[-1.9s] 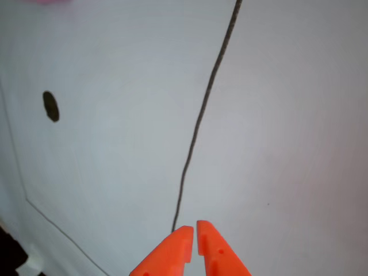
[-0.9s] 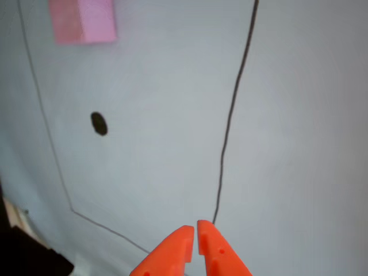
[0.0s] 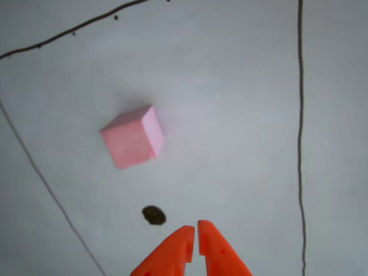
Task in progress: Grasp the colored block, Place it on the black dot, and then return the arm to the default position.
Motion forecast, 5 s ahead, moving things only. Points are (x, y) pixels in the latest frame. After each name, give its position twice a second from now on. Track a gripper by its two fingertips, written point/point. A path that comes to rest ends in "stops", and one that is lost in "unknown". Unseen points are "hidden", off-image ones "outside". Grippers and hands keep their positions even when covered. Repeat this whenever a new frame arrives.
pink foam block: (133, 136) (153, 158) (196, 177) (203, 186) (185, 185) (159, 188) (138, 202) (138, 208) (152, 208) (168, 206) (168, 206)
orange gripper: (191, 227)/(202, 221) (191, 227)/(202, 221) (191, 227)/(202, 221) (191, 227)/(202, 221) (127, 227)/(202, 222) (57, 229)/(202, 222) (40, 232)/(202, 222) (61, 232)/(202, 222) (108, 228)/(203, 222) (132, 228)/(204, 223) (132, 228)/(204, 223)

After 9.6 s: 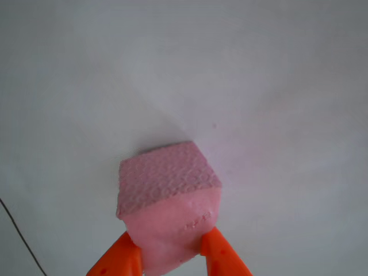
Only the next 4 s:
pink foam block: (168, 205) (140, 208) (138, 171) (142, 138) (131, 116) (132, 114) (152, 137) (137, 146) (86, 125)
orange gripper: (132, 228)/(204, 223) (98, 231)/(202, 222) (47, 229)/(201, 221) (90, 223)/(202, 221) (153, 223)/(202, 221) (190, 227)/(202, 221) stops

